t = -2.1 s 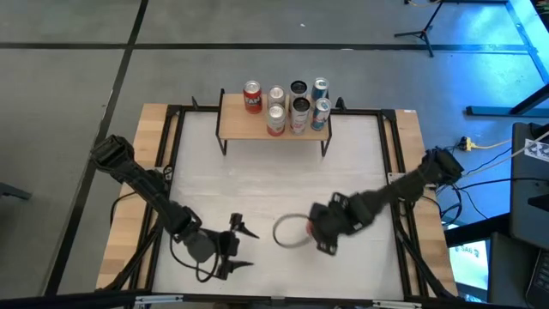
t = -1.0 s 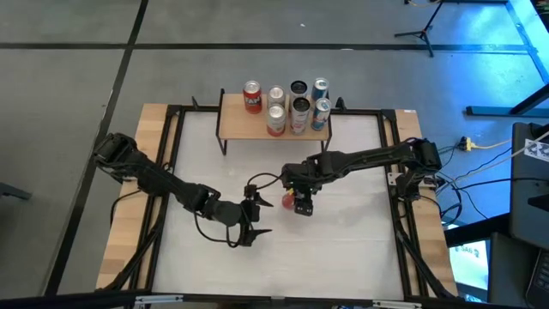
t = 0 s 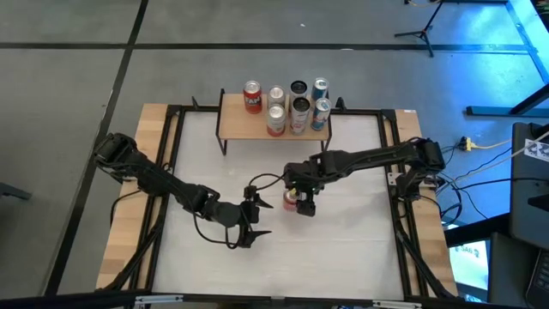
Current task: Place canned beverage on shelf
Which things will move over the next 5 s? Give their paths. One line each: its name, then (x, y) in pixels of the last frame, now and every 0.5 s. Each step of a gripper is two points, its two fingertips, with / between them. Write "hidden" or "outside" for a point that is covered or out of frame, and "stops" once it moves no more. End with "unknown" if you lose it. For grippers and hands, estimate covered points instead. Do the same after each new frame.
red soda can: (292, 199) (292, 199) (292, 199) (292, 199) (292, 199) (292, 199) (292, 199) (292, 199) (284, 194) (264, 181) (249, 164)
robot's left gripper: (274, 208)/(272, 231) (276, 204)/(275, 227) (280, 197)/(281, 218) (292, 191)/(290, 212) (289, 190)/(287, 211) (291, 192)/(289, 214) (296, 184)/(298, 205) (296, 185)/(299, 205) (295, 192)/(297, 209) (284, 191)/(285, 207) (253, 150)/(255, 169)
robot's right gripper: (298, 207)/(301, 188) (310, 199)/(314, 177) (325, 214)/(328, 192) (324, 214)/(324, 191) stops

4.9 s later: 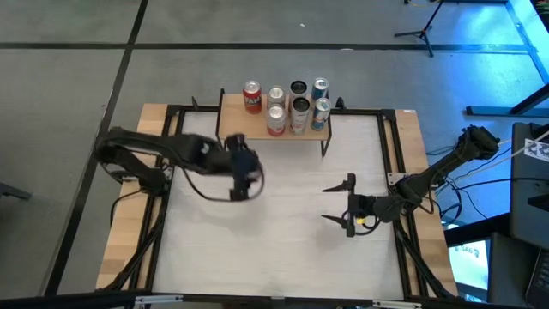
red soda can: (249, 170) (249, 140) (250, 123) (252, 121) (254, 119) stops
robot's left gripper: (257, 161)/(258, 179) (249, 120)/(250, 137) (253, 113)/(253, 128) (256, 111)/(255, 127) (257, 109)/(256, 124) (257, 106)/(257, 124) (257, 105)/(257, 123) (256, 103)/(257, 122) (256, 103)/(257, 122) (259, 104)/(259, 123) (259, 98)/(260, 118)
robot's right gripper: (321, 215)/(322, 192) (321, 202)/(326, 180) (321, 199)/(327, 178) (318, 195)/(323, 173) stops

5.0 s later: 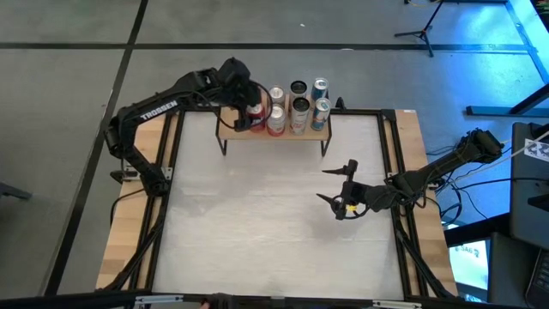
robot's left gripper: (259, 98)/(260, 118) (261, 97)/(262, 118) (243, 127)/(244, 149) (245, 155)/(246, 176) (246, 162)/(247, 180) (245, 173)/(245, 174) (233, 166)/(233, 167) (230, 167)/(230, 168) (224, 172)/(224, 172) (218, 169)/(218, 169) (218, 169)/(218, 169)
robot's right gripper: (317, 193)/(322, 172) (317, 193)/(322, 172) (317, 193)/(322, 172) (316, 194)/(322, 172) (315, 195)/(320, 174) (323, 185)/(323, 184) (339, 180)/(339, 179) (340, 171)/(340, 171) (339, 168)/(339, 168) (339, 169)/(339, 168) (343, 165)/(343, 165)

